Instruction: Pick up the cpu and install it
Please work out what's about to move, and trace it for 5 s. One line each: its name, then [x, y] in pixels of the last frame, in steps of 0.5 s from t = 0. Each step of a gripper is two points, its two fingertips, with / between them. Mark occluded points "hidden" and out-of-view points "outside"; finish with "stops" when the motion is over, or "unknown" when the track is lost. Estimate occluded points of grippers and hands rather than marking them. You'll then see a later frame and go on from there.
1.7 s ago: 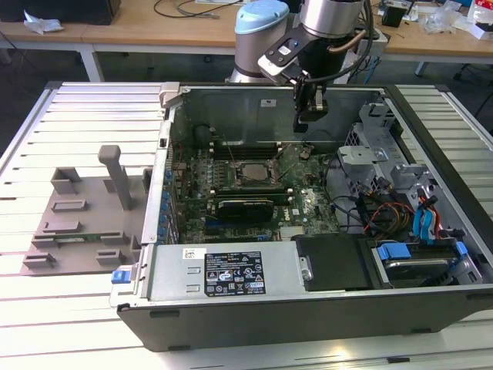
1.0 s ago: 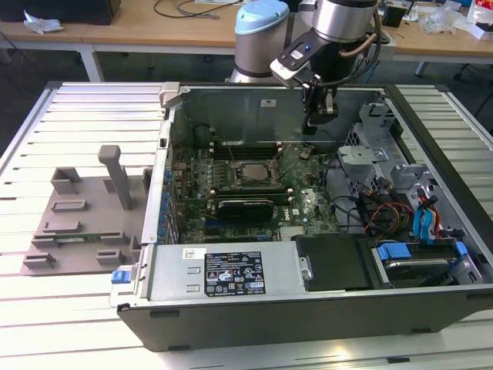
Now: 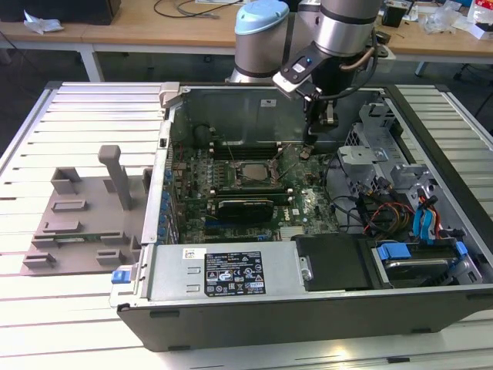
gripper: [308, 141]/[308, 141] [308, 143]/[308, 143] [307, 148]/[307, 147] [306, 151]/[306, 151] [303, 153]/[302, 153] [299, 154]/[299, 154] [297, 154]/[297, 154] [295, 154]/[295, 154] [293, 154]/[293, 154] stops

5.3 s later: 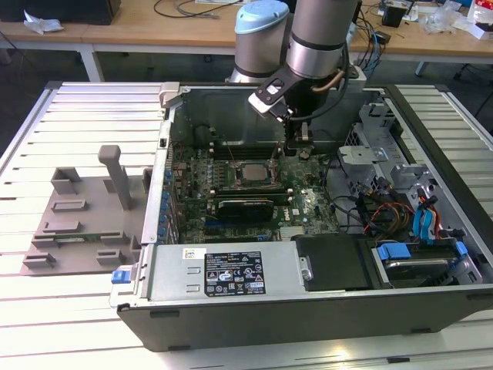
metal CPU socket load plate: [274, 160] [272, 160] [265, 164] [257, 169] stops
gripper: [288, 154]/[288, 154] [286, 155]/[286, 154] [284, 155]/[284, 155] [280, 155]/[280, 155] [277, 155]/[277, 155] [274, 156]/[274, 156] [272, 157]/[272, 156] [270, 157]/[270, 157] [267, 158]/[267, 158] [265, 159]/[265, 159] [261, 162]/[261, 161]

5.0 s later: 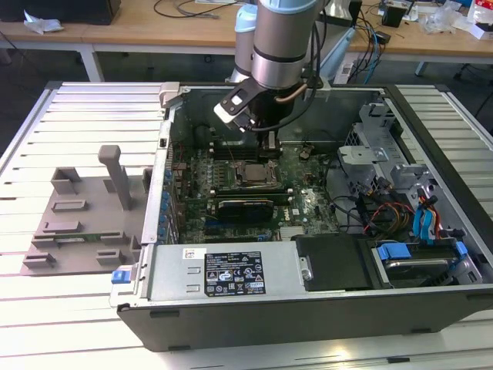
gripper: [261, 162]/[261, 161] [260, 163]/[260, 163] [259, 164]/[259, 164] [258, 166]/[258, 166] [258, 167]/[258, 166] [257, 168]/[257, 167] [256, 169]/[256, 169] [254, 170]/[254, 170] [251, 171]/[251, 171] [245, 172]/[245, 172] [249, 173]/[249, 172]

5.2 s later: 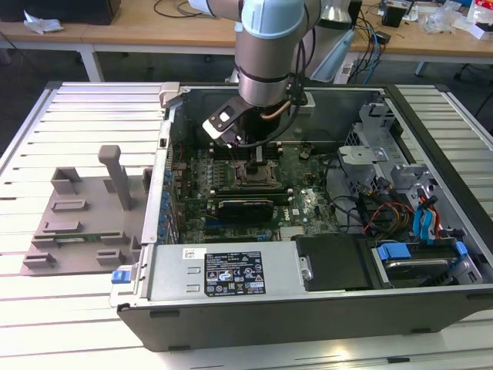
gripper: [251, 172]/[251, 172] [254, 170]/[254, 169] [254, 167]/[254, 167] [254, 165]/[254, 164] [255, 162]/[255, 162] [255, 160]/[255, 160] [255, 157]/[255, 157] [255, 155]/[255, 155] [256, 150]/[256, 149] stops

